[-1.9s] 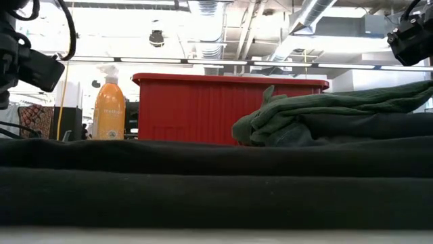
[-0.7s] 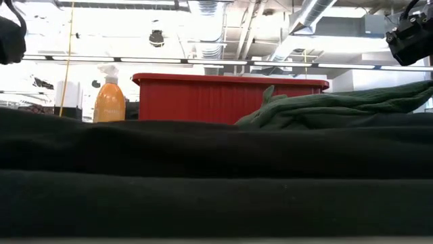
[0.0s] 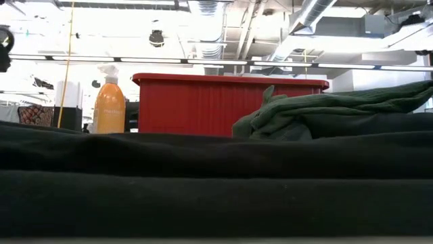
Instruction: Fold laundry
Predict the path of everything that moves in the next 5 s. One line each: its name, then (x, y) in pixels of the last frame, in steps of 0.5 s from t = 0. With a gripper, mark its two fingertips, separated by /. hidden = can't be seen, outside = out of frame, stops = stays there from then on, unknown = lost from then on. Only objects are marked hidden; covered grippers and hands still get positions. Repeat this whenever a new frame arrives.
black garment: (216, 186) (216, 186) (216, 188) (216, 178) (216, 178) (218, 176) (227, 168) (245, 155) (256, 143) (228, 160) (234, 155)
robot's left gripper: outside outside outside outside outside outside (15, 120)/(5, 107) (92, 91)/(83, 75) (242, 165)/(245, 152) (421, 152)/outside (190, 27)/(182, 20)

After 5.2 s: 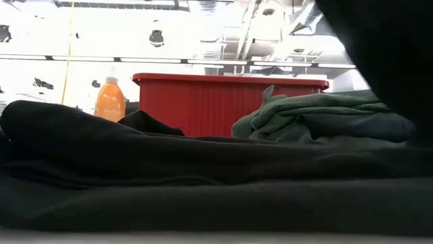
black garment: (237, 152) (208, 152) (198, 159) (200, 163) (200, 163) (198, 164) (194, 164) (193, 164) (191, 165) (202, 156) (211, 145)
robot's left gripper: (150, 4)/outside (89, 10)/(86, 1) (88, 14)/(85, 6) (120, 7)/outside (226, 72)/(225, 53) (136, 94)/(124, 79) outside (73, 24)/outside (99, 89)/(99, 62) (80, 158)/(84, 149) (107, 128)/(111, 118)
robot's right gripper: outside outside (82, 12)/(103, 44) outside/(254, 2) (355, 71)/(356, 74) (364, 166)/(364, 166) (360, 149)/(361, 150) (417, 66)/(429, 92) outside (411, 155)/(414, 158) outside

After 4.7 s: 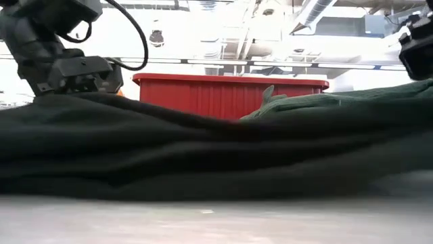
black garment: (210, 149) (213, 142) (224, 129) (210, 115) (217, 123) (231, 137) (244, 150) (253, 151) (256, 146) (200, 146) (151, 146)
robot's left gripper: (83, 161)/(89, 158) (159, 59)/(159, 36) (153, 83)/(145, 45) (38, 187)/(10, 166) (92, 92)/(76, 71) (219, 55)/(218, 29) (319, 144)/(330, 126) (375, 107)/(392, 85) (200, 70)/(193, 64) (134, 69)/(131, 62) (125, 78)/(121, 72)
robot's right gripper: outside (432, 94)/outside (344, 34)/(345, 37) (329, 28)/(331, 31) (387, 29)/(388, 33) outside outside outside outside (193, 35)/(195, 42) outside/(120, 2)

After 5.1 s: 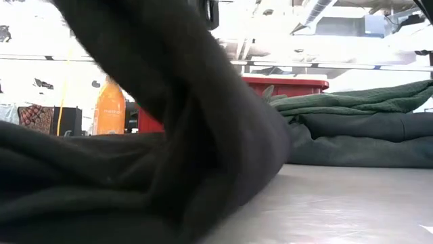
black garment: (145, 146) (122, 146) (122, 146) (122, 145) (124, 142) (136, 123) (230, 64) (302, 44) (326, 63) (350, 83) (349, 85)
robot's left gripper: (127, 78)/(122, 73) (95, 83)/(92, 69) (65, 118)/(69, 96) (76, 138)/(88, 105) (100, 172)/(115, 126) (130, 149)/(135, 126) (220, 35)/(220, 32) (291, 33)/(291, 31) (310, 76)/(312, 73) (287, 75)/(294, 63) (279, 31)/(281, 16)
robot's right gripper: outside outside (246, 59)/(274, 106) (252, 103)/(288, 156) (208, 126)/(242, 176) (196, 145)/(200, 150) (256, 48)/(258, 52) (321, 53)/(323, 54) (357, 89)/(360, 89) (347, 77)/(361, 78) (315, 75)/(329, 80)

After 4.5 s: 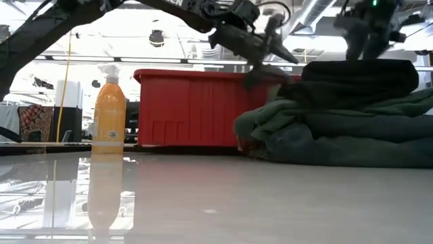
black garment: (350, 83) (349, 85) (348, 87) (346, 89) (336, 87) (294, 60) (291, 55) (291, 55) (291, 54) (290, 50) (292, 45)
green garment: (328, 113) (327, 113) (327, 113) (326, 114) (305, 115) (240, 100) (237, 99) (237, 99) (238, 98) (243, 92) (249, 87)
dark gray garment: (372, 127) (372, 128) (371, 128) (371, 128) (362, 129) (333, 121) (332, 120) (332, 120) (331, 120) (327, 120) (322, 120)
blue jeans: (348, 149) (348, 149) (347, 150) (347, 150) (332, 152) (290, 152) (288, 151) (288, 151) (287, 151) stops
robot's left gripper: (287, 75)/(294, 63) (279, 31)/(281, 16) (271, 43)/(274, 30) (270, 43)/(273, 30) (236, 34)/(235, 19) (193, 12)/outside (168, 20)/(173, 1) (132, 79)/(150, 45) (97, 121)/(119, 79) (116, 164)/(144, 124) (181, 167)/(208, 130)
robot's right gripper: (347, 77)/(361, 78) (315, 75)/(329, 80) (294, 88)/(306, 95) (305, 95)/(319, 98) (302, 139)/(320, 146) (241, 118)/(253, 130) (253, 25)/(262, 49) (306, 74)/(323, 90) (330, 116)/(349, 136) (339, 143)/(361, 165) (315, 153)/(332, 176)

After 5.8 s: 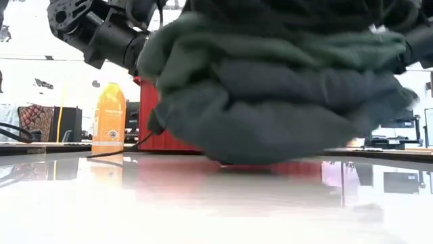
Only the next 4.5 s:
black garment: (294, 5) hidden hidden (225, 47) hidden hidden hidden hidden hidden hidden
green garment: (260, 51) hidden hidden (226, 60) hidden hidden hidden hidden hidden hidden
dark gray garment: (304, 85) (247, 5) (236, 40) (227, 68) hidden hidden hidden hidden hidden hidden
blue jeans: (271, 124) (238, 30) (232, 58) (227, 80) hidden hidden hidden hidden hidden hidden
robot's left gripper: (225, 106)/(231, 93) (220, 16)/(221, 2) (207, 8)/outside (211, 75)/(215, 70) (211, 116)/(215, 112) (192, 119)/(204, 114) (178, 76)/(187, 81) (206, 45)/(214, 39) outside (198, 3)/outside
robot's right gripper: (288, 99)/(290, 106) (261, 11)/(262, 17) (243, 13)/(244, 17) (233, 75)/(234, 77) (239, 121)/(241, 122) (249, 121)/(257, 124) (262, 91)/(270, 93) (260, 37)/(265, 43) outside outside

